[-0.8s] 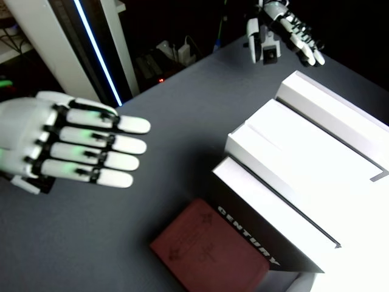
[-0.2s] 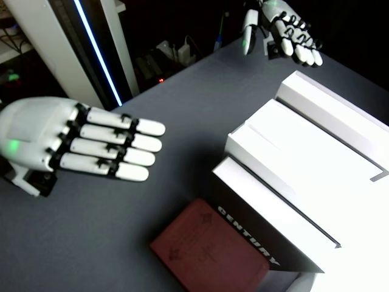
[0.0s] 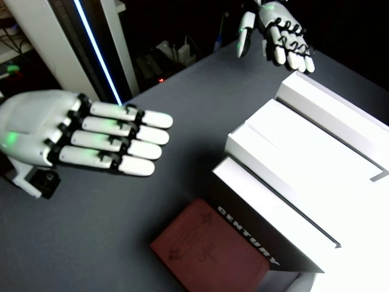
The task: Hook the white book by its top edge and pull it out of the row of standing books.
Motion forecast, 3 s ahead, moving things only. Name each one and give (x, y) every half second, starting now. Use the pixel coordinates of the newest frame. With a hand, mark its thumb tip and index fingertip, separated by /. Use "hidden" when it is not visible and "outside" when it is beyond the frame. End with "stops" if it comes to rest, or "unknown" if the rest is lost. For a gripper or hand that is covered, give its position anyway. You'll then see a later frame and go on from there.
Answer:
white book with dark stripe: (275, 192) (275, 192) (275, 192) (274, 193) (252, 163) (235, 150) (225, 163)
left robot hand: (126, 123)/(171, 121) (165, 125)/(228, 115) (187, 132)/(252, 129) (193, 131)/(260, 137) (162, 105)/(218, 106) (138, 92)/(183, 96) (125, 102)/(159, 119)
right robot hand: (239, 56)/(281, 63) (238, 59)/(278, 73) (237, 65)/(272, 81) (236, 65)/(272, 82) (239, 64)/(277, 79) stops

